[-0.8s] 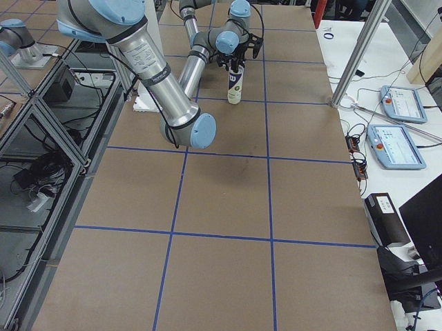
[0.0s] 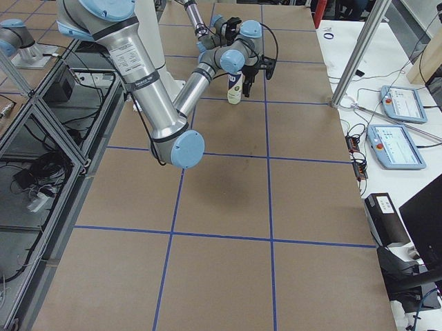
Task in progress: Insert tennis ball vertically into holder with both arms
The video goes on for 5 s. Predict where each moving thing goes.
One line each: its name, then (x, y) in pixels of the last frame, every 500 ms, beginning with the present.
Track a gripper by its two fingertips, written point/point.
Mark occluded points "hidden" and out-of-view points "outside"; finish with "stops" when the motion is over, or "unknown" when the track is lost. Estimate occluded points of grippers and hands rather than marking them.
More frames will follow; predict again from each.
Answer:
robot's left gripper: (252, 50)/(240, 54) (266, 46)/(259, 51) (279, 34)/(275, 42) (280, 22)/(279, 29) (273, 14)/(274, 19) (257, 8)/(256, 13) (246, 6)/(246, 11) (248, 4)/(249, 9) outside/(250, 4) stops
robot's right gripper: (252, 83)/(247, 97) (262, 101)/(259, 115) (274, 124)/(275, 139) (285, 142)/(287, 158) (288, 168)/(291, 187) (270, 195)/(275, 217) (262, 196)/(266, 219) (259, 189)/(263, 211) (258, 188)/(262, 210) (254, 191)/(258, 213) (251, 192)/(255, 214)

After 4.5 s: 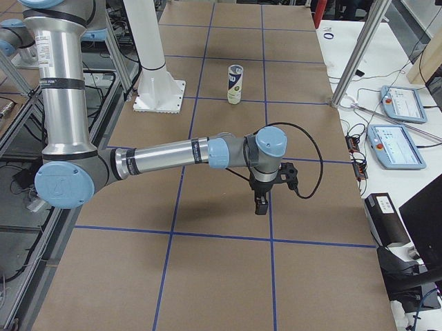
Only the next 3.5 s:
robot's right gripper: (254, 191)/(258, 213) (251, 192)/(255, 214) (248, 188)/(252, 209) (245, 188)/(249, 210) stops

